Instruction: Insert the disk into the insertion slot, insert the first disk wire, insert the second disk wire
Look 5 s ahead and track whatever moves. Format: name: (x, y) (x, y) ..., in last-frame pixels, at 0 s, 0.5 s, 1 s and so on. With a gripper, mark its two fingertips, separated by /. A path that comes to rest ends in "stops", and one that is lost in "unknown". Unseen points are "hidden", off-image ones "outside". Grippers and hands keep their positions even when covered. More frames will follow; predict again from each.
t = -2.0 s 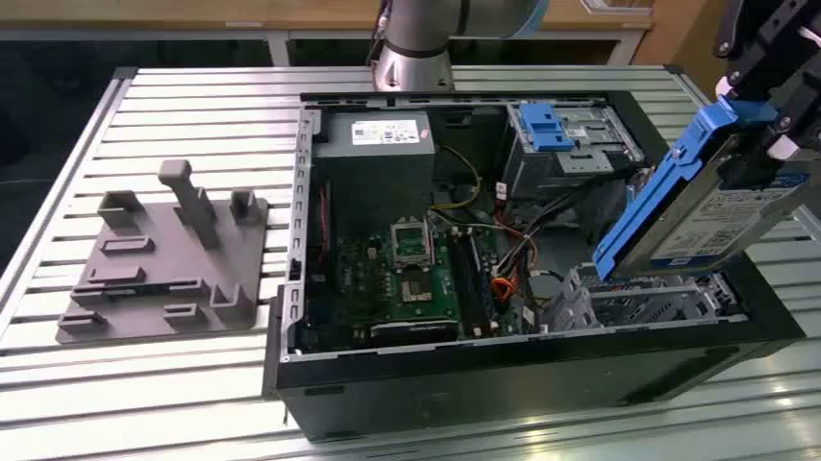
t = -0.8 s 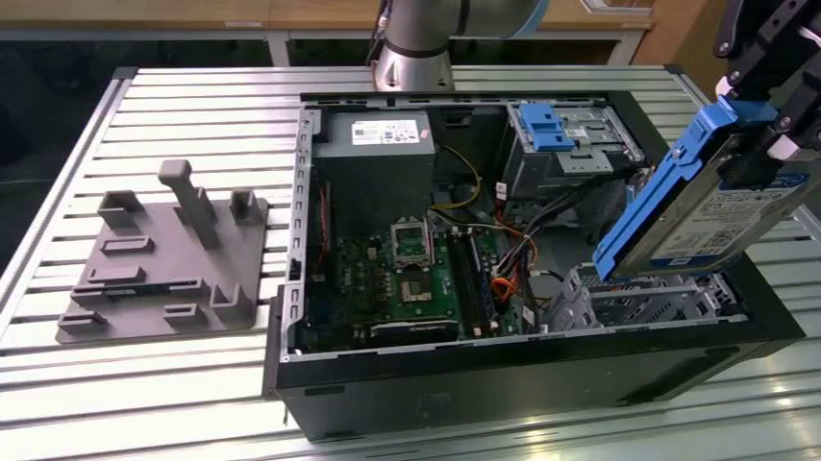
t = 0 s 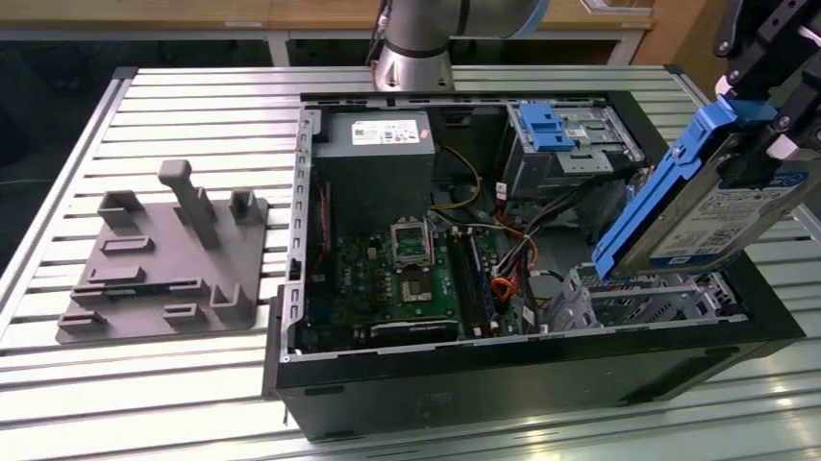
hard disk in blue caddy: (721, 192) (717, 186) (714, 180) (714, 179) (718, 178) (727, 177) (730, 177) stops
gripper: (706, 143)/(731, 173) (702, 137)/(726, 167) (698, 131)/(721, 162) (698, 130)/(720, 161) (700, 131)/(722, 162) (711, 130)/(734, 161) (722, 131)/(745, 161) stops

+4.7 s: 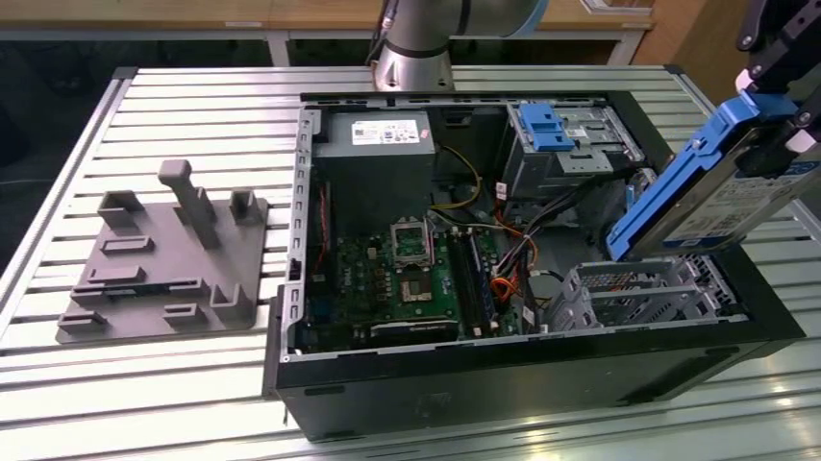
hard disk in blue caddy: (738, 179) (733, 181) (728, 184) (724, 188) (719, 194) (716, 198) (714, 200) (712, 203) (710, 205) stops
gripper: (723, 134)/(748, 164) (717, 135)/(741, 165) (710, 140)/(733, 169) (703, 145)/(726, 175) (697, 152)/(718, 182) (691, 159)/(712, 188) (690, 161)/(711, 190) (690, 162)/(710, 191) (688, 164)/(709, 193) (687, 166)/(707, 195) (684, 170)/(704, 198)

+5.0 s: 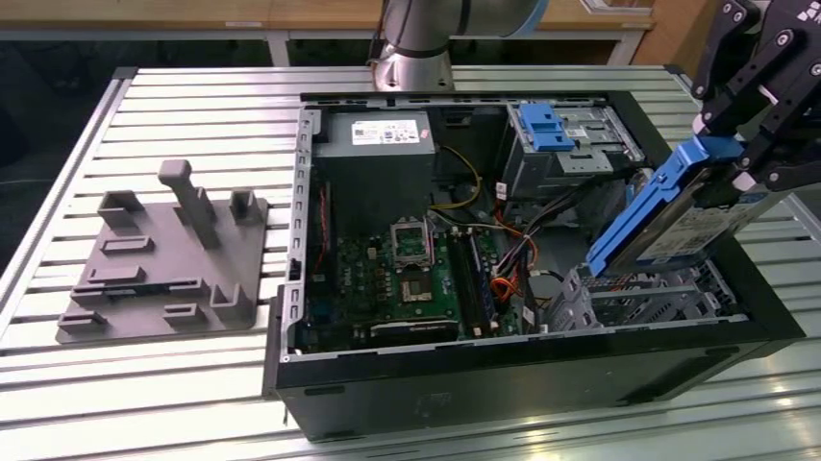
hard disk in blue caddy: (706, 210) (704, 213) (702, 216) (700, 219) (698, 220) (695, 223) (693, 225) stops
gripper: (684, 170)/(704, 198) (682, 173)/(702, 201) (680, 175)/(699, 204) (678, 179)/(697, 207) (677, 182)/(696, 211) (676, 185)/(695, 214) (674, 189)/(693, 218) (672, 192)/(690, 221) stops

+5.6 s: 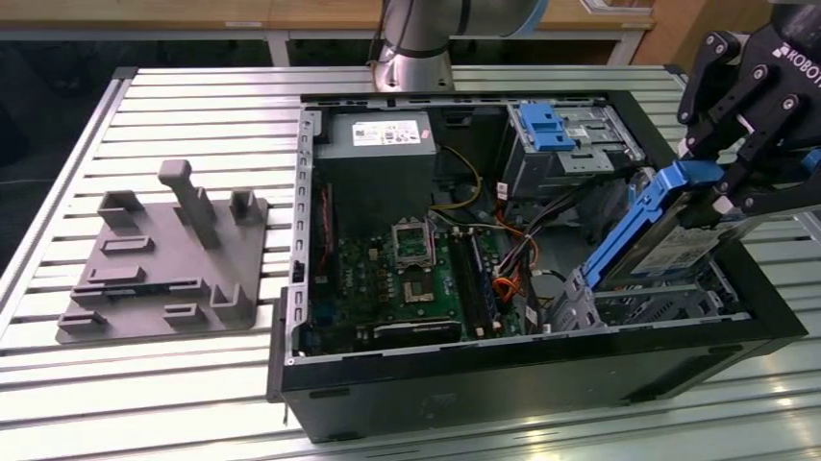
hard disk in blue caddy: (691, 225) (693, 223) (694, 222) (694, 222) (692, 222) (690, 225) (688, 229) (681, 238) (676, 244) (665, 254) (644, 275)
gripper: (671, 190)/(689, 219) (672, 187)/(690, 216) (673, 186)/(690, 214) (673, 187)/(690, 215) (672, 188)/(689, 217) (669, 194)/(685, 222) (666, 201)/(681, 229) (663, 207)/(677, 235) (658, 214)/(672, 241) (654, 221)/(668, 249) (652, 222)/(669, 256)

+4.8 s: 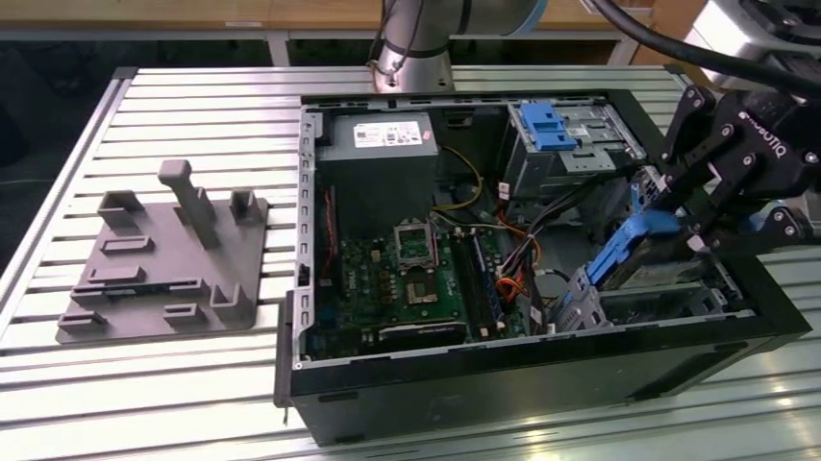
hard disk in blue caddy: (655, 264) (626, 293) (614, 305) stops
gripper: (653, 225)/(667, 253) (651, 218)/(671, 259) (650, 219)/(671, 260) (650, 219)/(670, 260) (650, 219)/(670, 260) (646, 213)/(666, 253) (637, 200)/(656, 237) (627, 183)/(644, 218) (633, 183)/(651, 217) (645, 187)/(664, 220) (654, 200)/(677, 233)

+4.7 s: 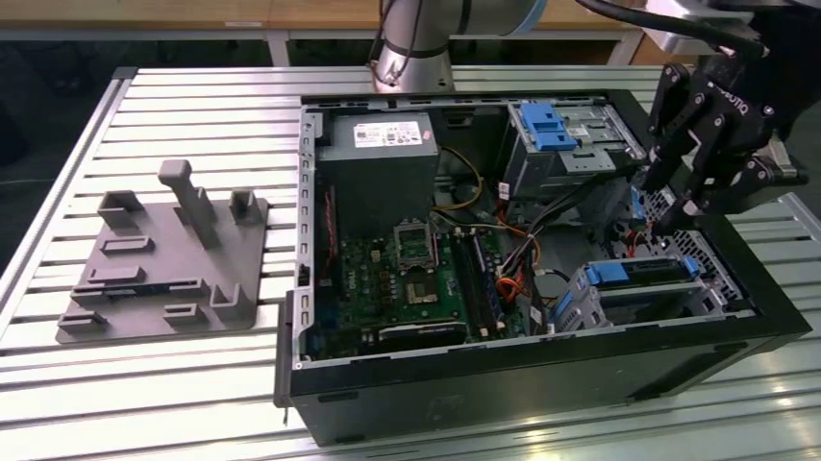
gripper: (648, 192)/(669, 226) (658, 205)/(682, 237) (666, 207)/(691, 238) (672, 204)/(698, 235) (671, 205)/(696, 234) (664, 198)/(689, 226) (656, 193)/(679, 220) (658, 196)/(681, 222) (657, 200)/(681, 226) (656, 204)/(680, 230) (659, 211)/(675, 230)

